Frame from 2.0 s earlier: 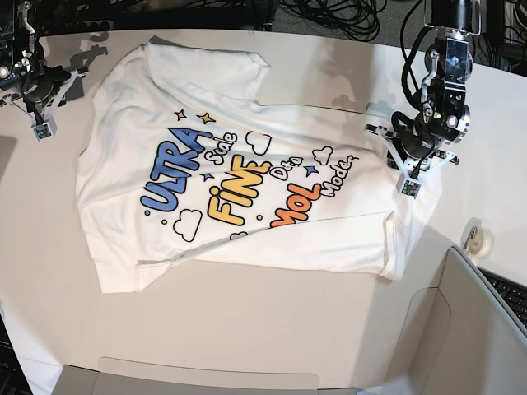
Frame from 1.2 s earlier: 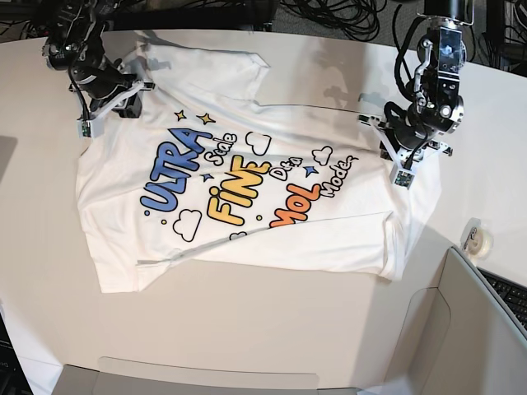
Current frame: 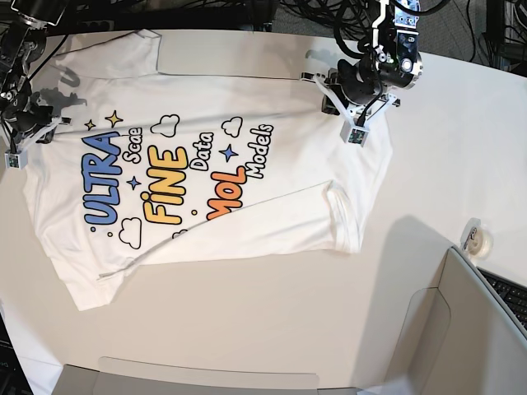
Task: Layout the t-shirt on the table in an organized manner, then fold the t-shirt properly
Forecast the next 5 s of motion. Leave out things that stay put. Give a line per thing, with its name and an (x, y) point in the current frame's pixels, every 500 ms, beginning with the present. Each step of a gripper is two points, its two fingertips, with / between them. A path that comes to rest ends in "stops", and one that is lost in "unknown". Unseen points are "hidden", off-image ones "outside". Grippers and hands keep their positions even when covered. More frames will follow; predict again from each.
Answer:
left gripper: (49, 142)/(44, 142) (50, 142)/(45, 143) (52, 143)/(47, 144) (54, 144)/(49, 145) (56, 143)/(51, 144) stops
right gripper: (324, 111)/(330, 114) (373, 107)/(378, 112) (393, 100)/(397, 107) (379, 90)/(383, 98) (371, 92)/(375, 105) (368, 96)/(370, 112) (365, 96)/(364, 114) (353, 90)/(356, 102) (357, 101)/(360, 111) (360, 126)/(363, 134) (381, 137)/(385, 147)

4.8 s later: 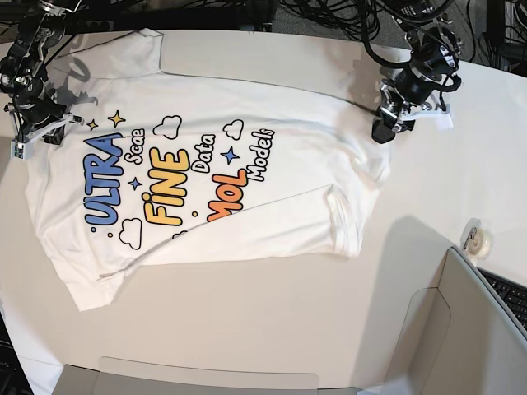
left gripper: (59, 144)/(54, 144) (59, 144)/(54, 144) (59, 144)/(54, 144) (59, 144)/(55, 144) (60, 143)/(56, 143) (62, 141)/(57, 141) (62, 141)/(57, 141) (64, 140)/(59, 140) (64, 139)/(59, 139) (69, 129)/(64, 130) (69, 137)/(63, 137)
right gripper: (374, 135)/(378, 142) (390, 138)/(393, 152) (382, 92)/(385, 105) (354, 108)/(355, 121) (350, 130)/(352, 143) (380, 140)/(382, 154) (379, 167)/(382, 178) (379, 180)/(383, 190) (397, 175)/(402, 187) (368, 165)/(371, 175) (332, 165)/(339, 178)

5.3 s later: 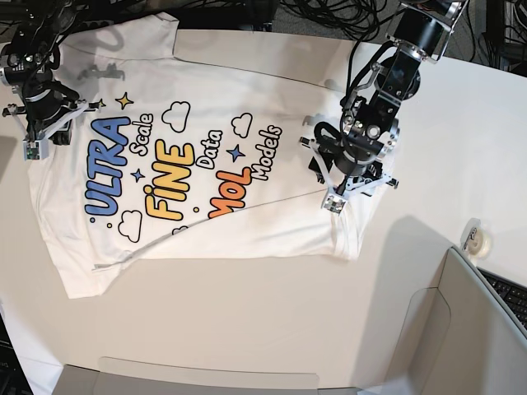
left gripper: (68, 144)/(62, 145) (146, 138)/(139, 140) (164, 127)/(157, 130) (174, 114)/(168, 118) (173, 116)/(167, 119) (174, 118)/(168, 122) (174, 119)/(169, 122) (175, 119)/(169, 123) (179, 123)/(174, 126) (184, 126)/(179, 129) (184, 126)/(179, 129)
right gripper: (311, 168)/(321, 182) (310, 192)/(322, 205) (314, 219)/(325, 231) (317, 256)/(327, 267) (308, 222)/(322, 234) (313, 188)/(325, 199) (319, 191)/(326, 197) (321, 195)/(327, 200) (322, 204)/(327, 208) (323, 217)/(329, 221) (325, 228)/(331, 232)

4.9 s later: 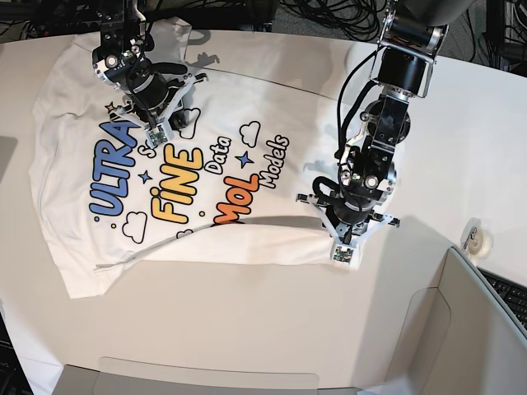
white printed t-shirt: (198, 162) (199, 166) (201, 174) stops
left gripper: (184, 126)/(179, 129) (186, 125)/(181, 128) (191, 121)/(186, 124) (165, 131)/(159, 135) (134, 138)/(127, 141) (99, 105)/(93, 107) (64, 72)/(59, 74) (47, 54)/(42, 56) (64, 65)/(59, 72) (63, 61)/(57, 69) (69, 61)/(64, 69)
right gripper: (324, 226)/(330, 230) (324, 260)/(330, 263) (325, 318)/(357, 320) (341, 277)/(382, 280) (357, 232)/(395, 237) (359, 208)/(397, 212) (360, 184)/(398, 186) (361, 166)/(399, 168) (360, 162)/(397, 165) (359, 161)/(395, 164) (367, 165)/(402, 163)

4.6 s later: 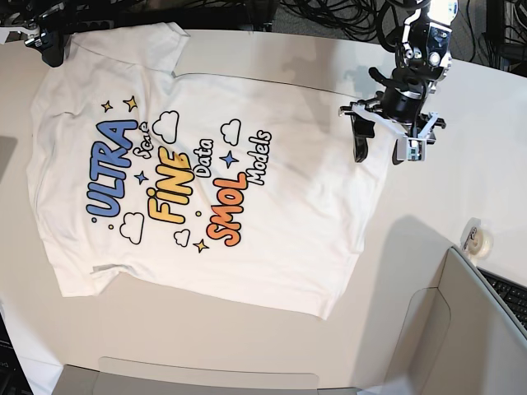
white printed t-shirt: (198, 175) (198, 175) (198, 175) (198, 175) (198, 175) (197, 176) (197, 176) (198, 176) (199, 172) (201, 165) (203, 158)
left gripper: (61, 58)/(55, 66) (73, 63)/(67, 70) (84, 67)/(79, 75) (90, 71)/(85, 79) (91, 72)/(86, 79) (91, 72)/(86, 79) (91, 72)/(86, 79) (91, 72)/(86, 79) (85, 72)/(81, 77) (72, 71)/(68, 76) (60, 70)/(55, 74)
right gripper: (359, 161)/(395, 164) (370, 166)/(404, 163) (381, 170)/(412, 163) (407, 128)/(415, 138) (392, 101)/(389, 127) (375, 109)/(371, 136) (364, 122)/(360, 151) (362, 132)/(359, 154) (367, 130)/(366, 143) (371, 112)/(371, 123) (375, 94)/(377, 103)

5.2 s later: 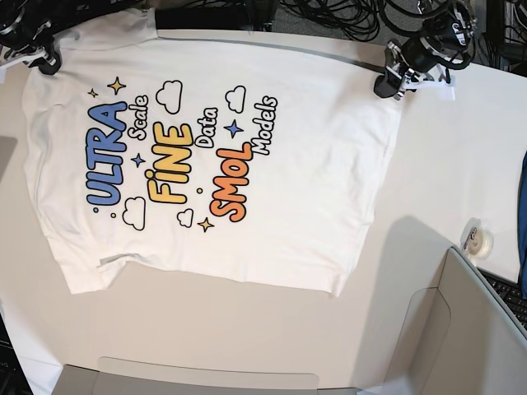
white printed t-shirt: (203, 155) (200, 151) (196, 146) (186, 144) (181, 158) (178, 166) stops
left gripper: (54, 70)/(49, 73) (56, 64)/(51, 68) (54, 57)/(49, 61) (39, 55)/(34, 59) (35, 85)/(30, 88) (40, 100)/(35, 103) (50, 96)/(45, 102) (51, 93)/(49, 112) (46, 97)/(46, 122) (55, 79)/(54, 103) (63, 58)/(61, 79)
right gripper: (377, 86)/(380, 95) (364, 81)/(367, 90) (356, 80)/(360, 89) (363, 99)/(366, 108) (356, 130)/(360, 139) (354, 150)/(358, 159) (357, 150)/(360, 160) (350, 153)/(350, 166) (367, 152)/(367, 166) (378, 137)/(379, 149) (376, 130)/(377, 142)

